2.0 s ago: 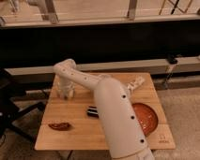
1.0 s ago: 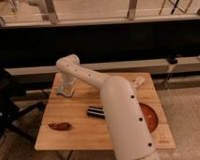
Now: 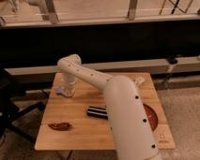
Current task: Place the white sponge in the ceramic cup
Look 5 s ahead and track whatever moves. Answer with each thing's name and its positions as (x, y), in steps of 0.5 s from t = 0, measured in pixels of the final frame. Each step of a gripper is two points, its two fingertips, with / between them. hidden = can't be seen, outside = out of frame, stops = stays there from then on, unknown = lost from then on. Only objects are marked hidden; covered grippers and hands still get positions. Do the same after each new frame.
robot's right gripper: (78, 99)/(61, 93) (78, 99)/(61, 93) (78, 99)/(61, 92) (77, 99)/(61, 92) (76, 100)/(61, 91) (75, 101)/(61, 90) (73, 101)/(59, 90) (72, 102)/(59, 89) (71, 102)/(59, 89) stops

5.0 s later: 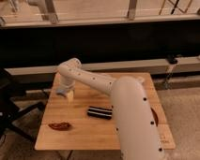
robot's right gripper: (70, 102)/(60, 89) (70, 103)/(61, 88) (71, 101)/(63, 86) (70, 102)/(63, 86) (69, 102)/(63, 86) (68, 100)/(63, 84) (68, 100)/(64, 84) stops

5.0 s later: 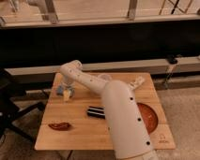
pale blue-white sponge: (65, 92) (65, 92) (66, 92) (66, 91) (66, 91) (66, 91) (67, 89) (67, 85) (66, 81) (66, 78) (67, 76)
robot's right gripper: (66, 100)/(64, 85) (67, 100)/(65, 85) (67, 100)/(65, 85) (67, 98)/(65, 87) (66, 93)/(65, 91) (66, 92)/(66, 91) (67, 90)/(66, 89) (66, 86)/(66, 85) (65, 81)/(65, 80) (65, 78)/(65, 77) (66, 76)/(66, 75)

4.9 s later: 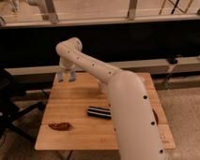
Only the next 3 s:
pale blue-white sponge: (67, 76) (70, 73) (75, 72) (80, 71) (86, 70) (94, 71) (99, 73)
robot's right gripper: (66, 77)/(66, 76) (70, 74)/(69, 73) (75, 73)/(75, 72) (80, 72)/(80, 71) (86, 71)/(86, 70) (93, 71)/(93, 70) (98, 73)/(98, 72)

